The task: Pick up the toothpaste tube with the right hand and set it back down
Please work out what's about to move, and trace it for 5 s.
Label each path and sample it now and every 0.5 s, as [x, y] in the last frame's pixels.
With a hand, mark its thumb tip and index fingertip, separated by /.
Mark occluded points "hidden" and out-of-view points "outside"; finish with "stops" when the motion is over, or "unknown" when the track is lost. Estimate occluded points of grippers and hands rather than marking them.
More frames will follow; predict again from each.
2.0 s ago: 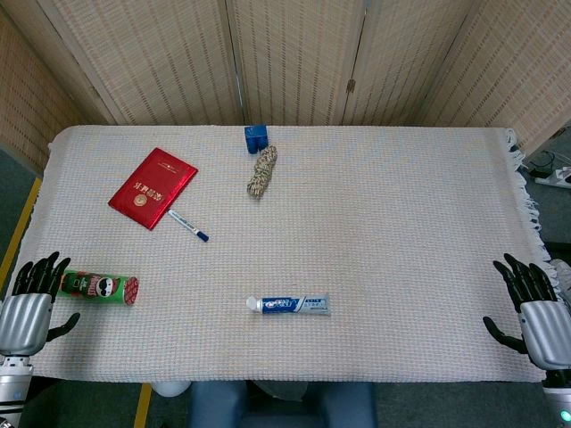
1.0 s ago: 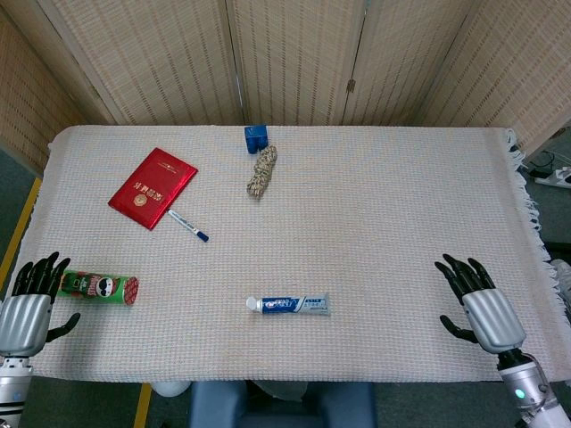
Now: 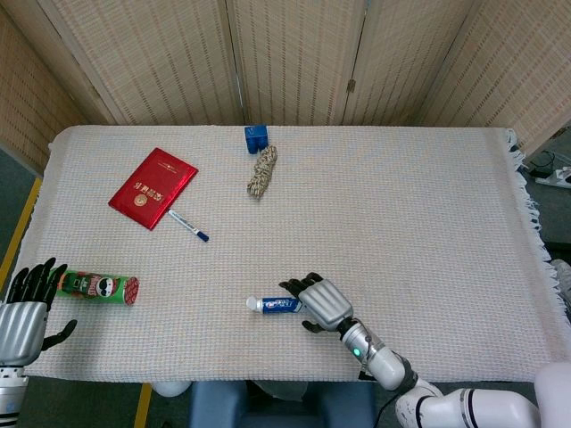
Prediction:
blue and white toothpaste tube: [290, 305] [290, 305] [289, 306] [288, 300] [292, 286] [291, 279] [284, 279] stops
left robot hand: [75, 321]/[66, 265] [72, 321]/[62, 265] [72, 321]/[61, 265] [83, 314]/[77, 258] [119, 288]/[129, 248] [173, 295]/[198, 270] [203, 306]/[236, 284] [223, 309]/[255, 286] [217, 308]/[248, 284] [209, 307]/[239, 282] [205, 307]/[231, 279]
right robot hand: [303, 323]/[280, 284] [289, 317]/[271, 289] [287, 315]/[272, 294] [284, 308]/[274, 291] [287, 292]/[278, 276] [292, 287]/[280, 271] [282, 290]/[266, 274] [277, 292]/[262, 276] [280, 290]/[266, 274] [279, 289]/[265, 274] [275, 288]/[264, 274]

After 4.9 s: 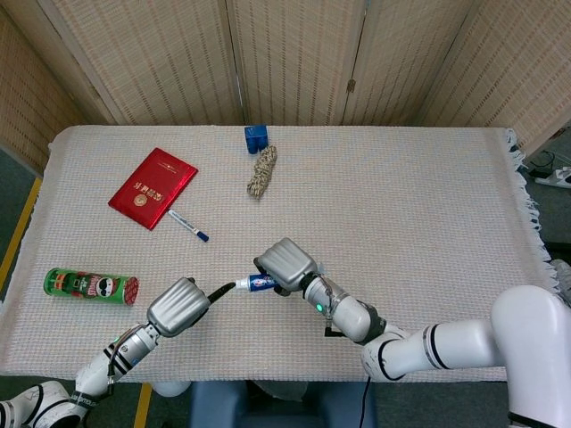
blue and white toothpaste tube: [280, 279] [281, 281] [274, 287] [251, 294] [233, 297] [225, 300] [222, 301] [222, 301] [246, 295] [265, 288] [266, 286]
left robot hand: [207, 308]/[235, 284] [197, 304]/[218, 263] [191, 299]/[202, 239] [191, 292]/[205, 229] [210, 299]/[226, 235] [231, 309]/[247, 242] [237, 312]/[253, 242] [239, 314]/[254, 242] [219, 303]/[229, 238] [194, 295]/[200, 234] [162, 279]/[156, 223]
right robot hand: [275, 288]/[263, 274] [277, 289]/[267, 274] [270, 295]/[262, 277] [248, 302]/[242, 282] [230, 307]/[226, 286] [225, 310]/[218, 287] [222, 312]/[216, 288] [222, 313]/[216, 288] [240, 304]/[234, 284] [265, 290]/[249, 266] [307, 263]/[286, 236]

